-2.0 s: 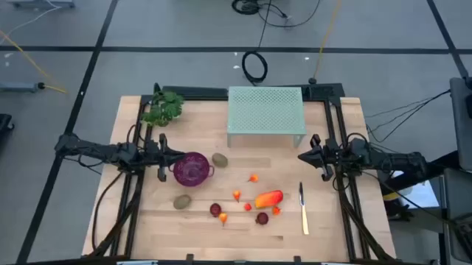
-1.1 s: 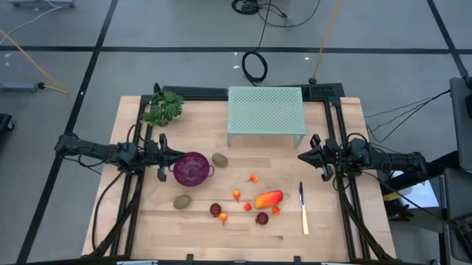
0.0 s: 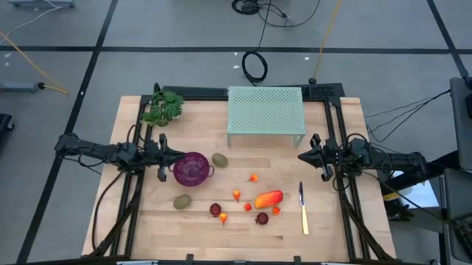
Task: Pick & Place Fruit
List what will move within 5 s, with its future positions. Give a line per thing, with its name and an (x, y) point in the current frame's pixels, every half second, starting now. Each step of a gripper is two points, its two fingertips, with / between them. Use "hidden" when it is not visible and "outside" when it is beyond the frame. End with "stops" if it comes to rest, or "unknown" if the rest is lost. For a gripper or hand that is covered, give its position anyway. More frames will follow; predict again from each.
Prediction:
robot's left gripper: (186, 155)/(186, 156) (186, 155)/(186, 156) (178, 141)/(178, 142) (183, 137)/(184, 138) (199, 154)/(199, 155) (200, 161)/(200, 162) (200, 159)/(200, 160) (199, 161)/(200, 162) (199, 160)/(200, 161) (202, 147)/(203, 148) (203, 144)/(204, 144)

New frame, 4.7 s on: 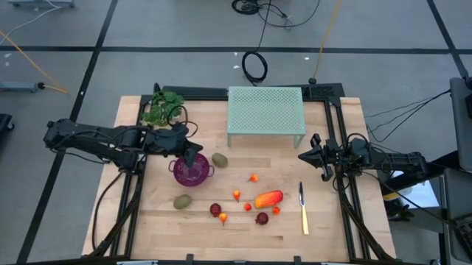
robot's left gripper: (203, 146)/(204, 147) (204, 143)/(205, 145) (200, 138)/(205, 144) (195, 137)/(204, 144) (198, 146)/(207, 158) (197, 157)/(207, 166) (186, 152)/(198, 161) (187, 149)/(198, 159) (174, 165)/(190, 168) (170, 180)/(188, 176) (170, 186)/(188, 182)

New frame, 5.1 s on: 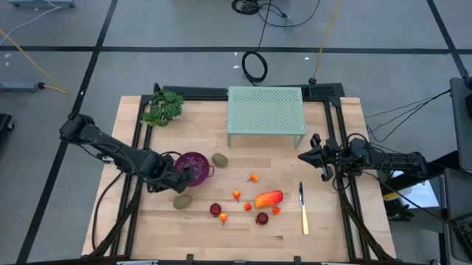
purple colander: (192, 169) (192, 169) (192, 169) (192, 169) (192, 169) (195, 169) (197, 168) (213, 154) (231, 142) (243, 132) (249, 118)
robot's left gripper: (170, 186)/(188, 181) (170, 184)/(188, 178) (172, 184)/(187, 177) (175, 179)/(182, 175) (177, 179)/(182, 176) (179, 177)/(180, 177) (182, 176)/(182, 176) (197, 155)/(197, 155) (220, 139)/(220, 139) (232, 128)/(232, 128) (246, 111)/(246, 111)

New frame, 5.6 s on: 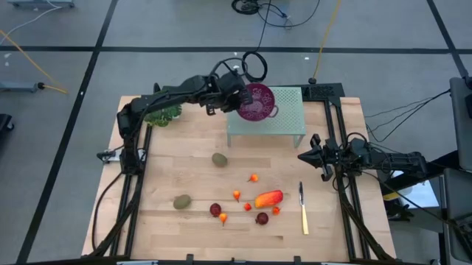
robot's left gripper: (239, 106)/(239, 106) (234, 108)/(234, 108) (233, 110)/(233, 110) (233, 110)/(233, 110) (231, 111)/(234, 110) (228, 110)/(234, 109) (224, 110)/(232, 110) (212, 142)/(220, 143) (208, 174)/(215, 178) (198, 189)/(204, 194) (183, 198)/(189, 204)

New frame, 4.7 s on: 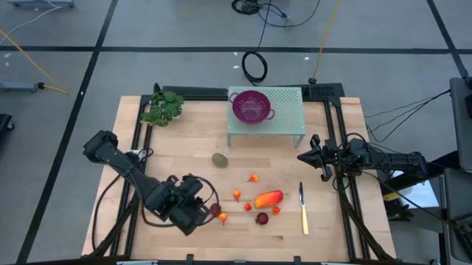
brown kiwi: hidden hidden (182, 202) (182, 202) (182, 202) hidden hidden hidden hidden hidden (204, 174)
robot's left gripper: (195, 193)/(201, 199) (179, 199)/(185, 205) (174, 199)/(185, 208) (170, 200)/(184, 213) (172, 200)/(186, 215) (168, 193)/(181, 208) (176, 194)/(187, 209) (175, 196)/(185, 211) (175, 197)/(183, 208) (178, 198)/(184, 206) (204, 173)/(211, 181)

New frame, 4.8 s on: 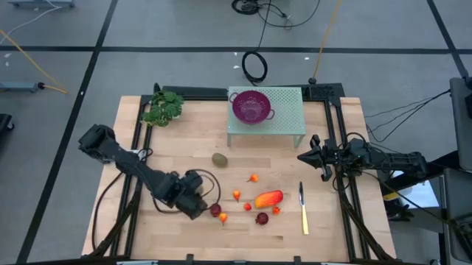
brown kiwi: (195, 190) (218, 149) (232, 119) (238, 102) (243, 95) (247, 93) (248, 97) (250, 104) stops
robot's left gripper: (192, 189)/(198, 196) (216, 148)/(224, 155) (230, 117)/(239, 123) (239, 98)/(248, 102) (242, 89)/(252, 91) (246, 92)/(255, 94) (246, 100)/(255, 103) (245, 104)/(255, 107) (248, 107)/(257, 111) stops

